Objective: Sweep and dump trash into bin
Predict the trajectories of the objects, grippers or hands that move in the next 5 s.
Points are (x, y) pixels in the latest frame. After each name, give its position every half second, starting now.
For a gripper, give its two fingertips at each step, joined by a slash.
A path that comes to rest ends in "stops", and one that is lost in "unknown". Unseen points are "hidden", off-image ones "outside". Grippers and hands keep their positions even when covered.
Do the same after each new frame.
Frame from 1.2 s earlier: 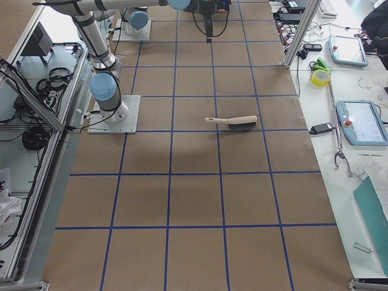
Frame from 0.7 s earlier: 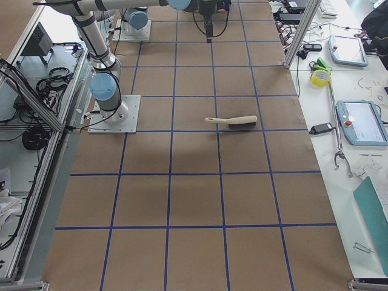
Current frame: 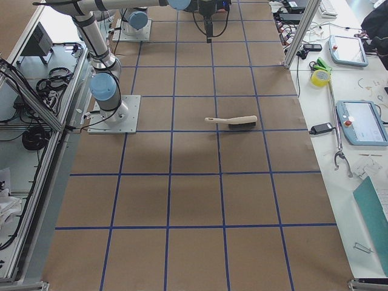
robot's left gripper: outside outside outside outside outside outside outside outside outside outside (224, 10)/(229, 10)

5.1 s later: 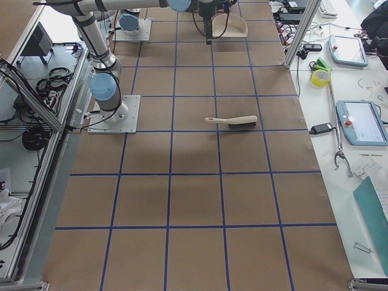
beige dustpan: (230, 25) (232, 30) (233, 34) stops
robot's left gripper: (225, 11)/(229, 11) (227, 19)/(231, 19) (228, 20)/(233, 20) (228, 21)/(233, 21) (227, 20)/(235, 19) (227, 13)/(238, 12) outside outside outside/(224, 6) outside outside

